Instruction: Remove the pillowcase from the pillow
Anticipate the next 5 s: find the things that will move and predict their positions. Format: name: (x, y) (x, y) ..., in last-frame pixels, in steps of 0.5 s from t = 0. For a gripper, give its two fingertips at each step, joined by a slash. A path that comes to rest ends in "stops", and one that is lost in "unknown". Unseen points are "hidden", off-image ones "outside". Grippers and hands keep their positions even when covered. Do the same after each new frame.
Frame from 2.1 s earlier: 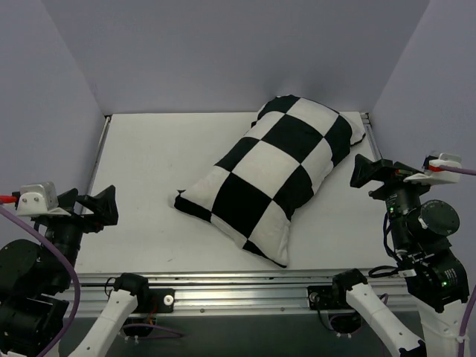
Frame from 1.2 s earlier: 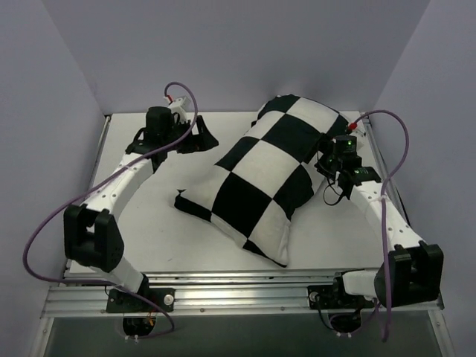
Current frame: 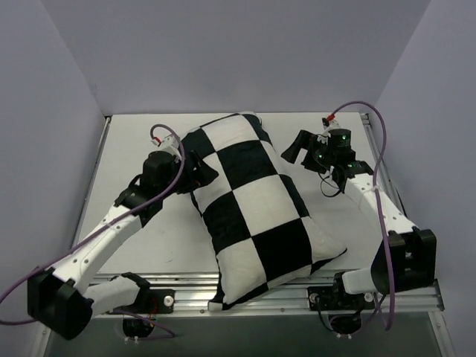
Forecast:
checkered pillowcase: (251, 212) (254, 203) (251, 175) (245, 159) (248, 181) (252, 180) (281, 183) (284, 183) (284, 183) (285, 182) (286, 180)
robot's left gripper: (199, 179)/(218, 173) (212, 195)/(229, 187) (232, 167)/(246, 159) (209, 202)/(224, 197) (180, 179)/(204, 176) (191, 167)/(213, 165) (217, 182)/(239, 184) (190, 205)/(210, 200) (204, 209)/(218, 204) (212, 206)/(212, 206) (202, 200)/(202, 200)
robot's right gripper: (282, 155)/(304, 162) (259, 169)/(262, 169) (251, 119)/(253, 118) (230, 200)/(241, 192) (260, 186)/(286, 183) (286, 186)/(310, 193) (280, 171)/(305, 173) (232, 179)/(256, 171) (214, 179)/(238, 170) (235, 180)/(255, 174) (271, 178)/(275, 177)

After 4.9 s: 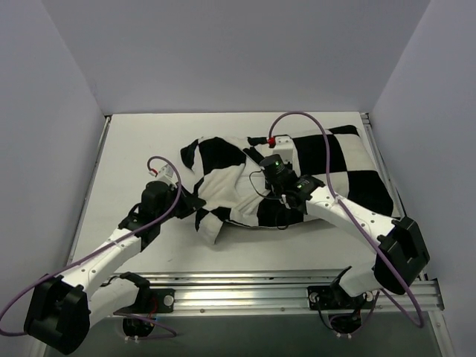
white pillow: hidden hidden hidden hidden hidden hidden hidden hidden (284, 181) (289, 178) (293, 176)
robot's left gripper: (203, 201)/(203, 201) (197, 186)/(217, 184) (219, 179)/(239, 180) (197, 190)/(199, 190) (202, 202)/(203, 202) (210, 200)/(211, 200) (210, 200)/(211, 200) (211, 201)/(211, 200) (209, 203)/(209, 203) (215, 201)/(215, 201) (214, 205)/(214, 205)
robot's right gripper: (273, 176)/(280, 176) (261, 179)/(263, 179) (256, 178)/(258, 178) (257, 178)/(259, 178) (253, 182)/(256, 182) (222, 187)/(239, 179) (213, 193)/(230, 185) (215, 195)/(241, 184) (229, 189)/(232, 188) (241, 174)/(244, 174) (247, 170)/(249, 171)

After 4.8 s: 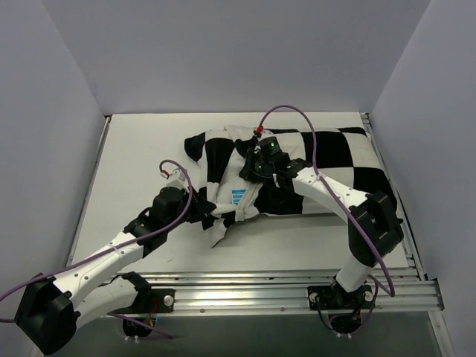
checkered pillowcase: (292, 175) (294, 175) (294, 177) (296, 186) (302, 188) (305, 189) stops
white pillow: (292, 176) (294, 176) (293, 179) (295, 188) stops
robot's left gripper: (215, 206)/(215, 206) (209, 208)/(210, 208) (215, 205)/(215, 205) (200, 199)/(218, 194) (217, 180)/(236, 186) (195, 177)/(195, 177) (207, 193)/(207, 193) (214, 197)/(214, 197) (214, 199)/(214, 199) (214, 199)/(214, 199) (212, 194)/(212, 194)
robot's right gripper: (242, 174)/(245, 174) (250, 168)/(252, 168) (242, 179)/(244, 179) (250, 208)/(253, 207) (250, 209)/(253, 208) (259, 210)/(261, 209) (269, 208)/(272, 207) (229, 196)/(248, 184) (224, 207)/(246, 191) (240, 195)/(242, 194) (245, 180)/(248, 179)

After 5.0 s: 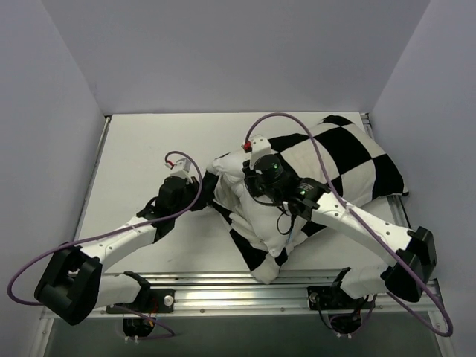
checkered pillowcase: (306, 186) (301, 184) (299, 187) (278, 176) (232, 170) (202, 164) (199, 162) (199, 162) (198, 161) (197, 160) (202, 155)
white pillow: (297, 189) (286, 198) (281, 204) (267, 200) (238, 189) (218, 173) (216, 170) (216, 170) (215, 167) (215, 165) (233, 167)
robot's left gripper: (212, 194)/(212, 194) (212, 200)/(212, 200) (173, 200)/(194, 192) (210, 173)/(230, 172) (212, 208)/(231, 210) (221, 192)/(241, 190) (229, 188)/(249, 193) (225, 216)/(244, 224) (225, 220)/(245, 227) (232, 220)/(237, 221) (207, 194)/(207, 194)
robot's right gripper: (245, 180)/(248, 179) (229, 206)/(232, 204) (249, 202)/(270, 193) (287, 195)/(311, 199) (237, 158)/(257, 155) (243, 158)/(269, 152) (265, 213)/(290, 210) (255, 220)/(275, 219) (258, 211)/(261, 211) (257, 204)/(260, 204) (277, 191)/(280, 190)

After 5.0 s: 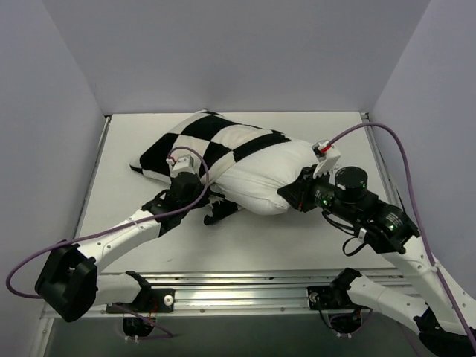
checkered pillowcase: (202, 155) (208, 153) (208, 152) (205, 151) (198, 152) (197, 152) (198, 152) (201, 152) (202, 152) (198, 165) (196, 175)
white pillow: (234, 167) (236, 173) (238, 184) (236, 188) (226, 194) (223, 194) (221, 192) (223, 192) (225, 193) (229, 199) (243, 200)
robot's left gripper: (205, 193)/(206, 193) (197, 199)/(207, 196) (224, 158)/(248, 166) (254, 165)/(271, 175) (220, 184)/(238, 187) (223, 179)/(241, 181) (227, 176)/(245, 179) (257, 148)/(271, 163) (267, 180)/(267, 180) (245, 152)/(245, 152) (218, 131)/(218, 131)
robot's right gripper: (279, 190)/(282, 189) (267, 223)/(272, 221) (284, 191)/(311, 190) (291, 195)/(318, 202) (276, 192)/(297, 200) (268, 203)/(288, 210) (263, 215)/(268, 216) (269, 207)/(271, 207) (271, 208)/(274, 208) (278, 205)/(280, 205) (307, 189)/(310, 188)

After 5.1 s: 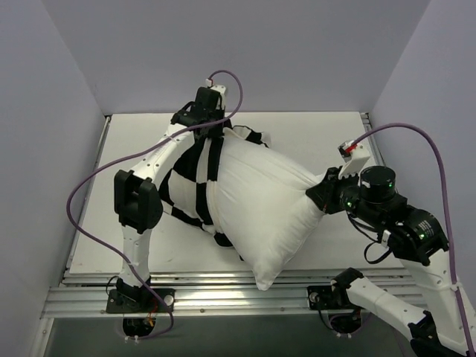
checkered pillowcase: (196, 177) (185, 177) (182, 176) (182, 174) (182, 170) (182, 168) (196, 169) (220, 171) (222, 167) stops
white pillow: (247, 199) (246, 198) (248, 199) (250, 198) (254, 194) (255, 192) (260, 197) (266, 215) (260, 234) stops
robot's left gripper: (218, 130)/(218, 130) (181, 148)/(207, 149) (184, 218)/(206, 218) (195, 215)/(215, 216) (195, 205)/(216, 206) (206, 205)/(226, 210) (211, 199)/(211, 199) (190, 185)/(190, 185) (164, 190)/(185, 184) (231, 136)/(252, 150) (260, 162)/(264, 169)
robot's right gripper: (308, 191)/(311, 190) (298, 182)/(315, 183) (263, 177)/(292, 171) (232, 216)/(257, 197) (246, 207)/(250, 205) (243, 201)/(245, 199) (251, 195)/(254, 194) (290, 198)/(293, 197) (261, 229)/(278, 214) (275, 181)/(302, 176) (279, 189)/(301, 190)

